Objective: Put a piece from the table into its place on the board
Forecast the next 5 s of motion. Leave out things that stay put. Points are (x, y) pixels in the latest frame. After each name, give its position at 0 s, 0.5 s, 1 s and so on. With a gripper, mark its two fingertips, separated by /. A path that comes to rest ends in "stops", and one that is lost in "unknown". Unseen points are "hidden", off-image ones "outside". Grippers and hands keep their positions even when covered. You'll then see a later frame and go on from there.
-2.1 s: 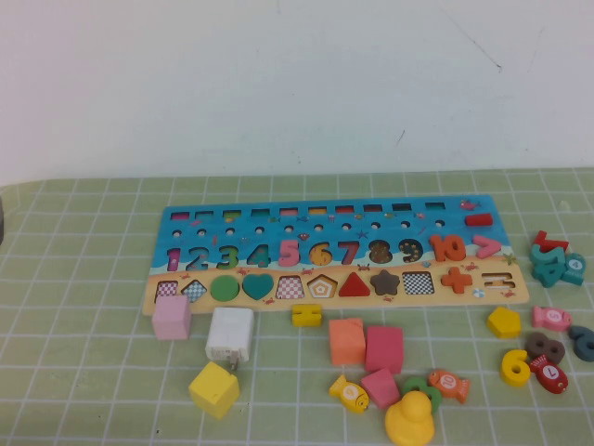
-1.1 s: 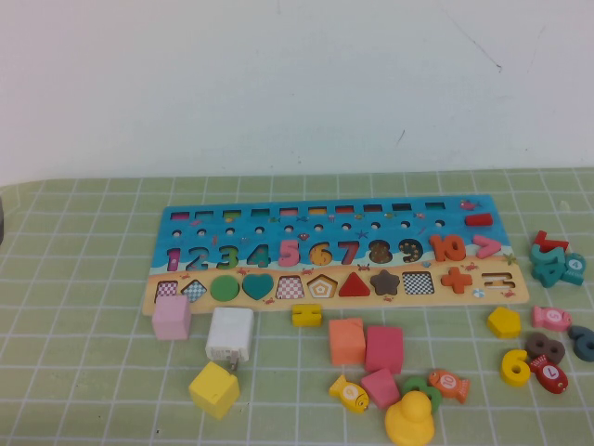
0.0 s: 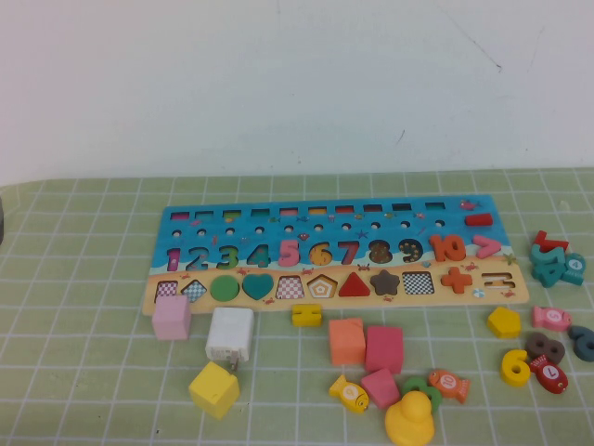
yellow number 6: (515, 368) (515, 368) (515, 368) (515, 368) (515, 368) (515, 368) (515, 368) (513, 366) (511, 365) (508, 354) (498, 305)
robot's right gripper: outside outside outside (589, 359)/(589, 359) (520, 379)/(528, 375) (482, 392)/(522, 381) (490, 394)/(532, 386) (488, 382)/(529, 380) (493, 371)/(534, 370) (491, 363)/(528, 362) (488, 315)/(514, 312)

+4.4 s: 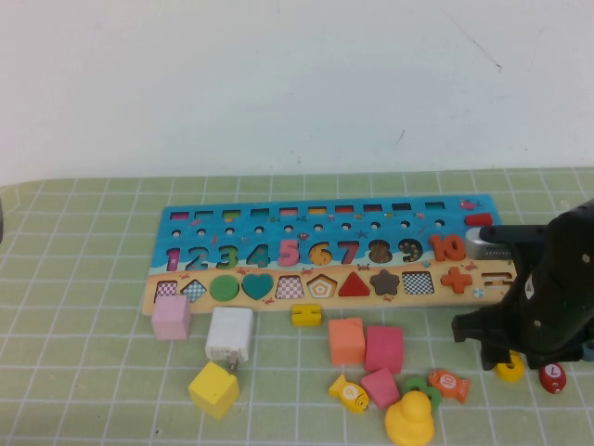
yellow number 6: (510, 364) (500, 315) (457, 271) (384, 245) (336, 246) (322, 250) stops
robot's right gripper: (488, 358)/(527, 358) (492, 336)/(518, 333) (447, 263)/(471, 259) (361, 242)/(382, 237) (318, 250)/(338, 245) (308, 247)/(328, 243) (311, 244)/(331, 241) (311, 253)/(331, 250) (311, 253)/(331, 250) (303, 249)/(333, 246) (287, 186)/(301, 183)

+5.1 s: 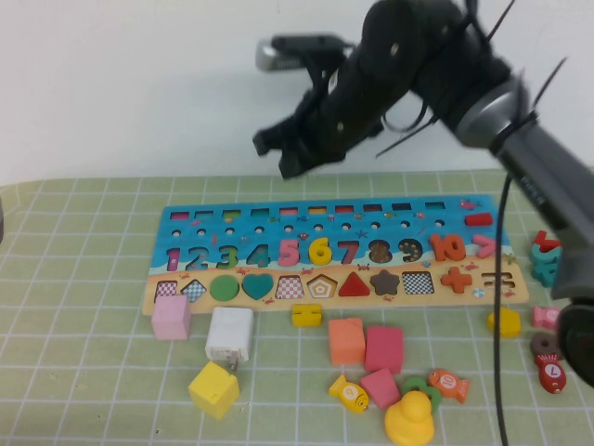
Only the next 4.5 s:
robot's right gripper: (285, 169)/(290, 168) (290, 77)/(290, 77) outside outside outside outside outside outside outside outside

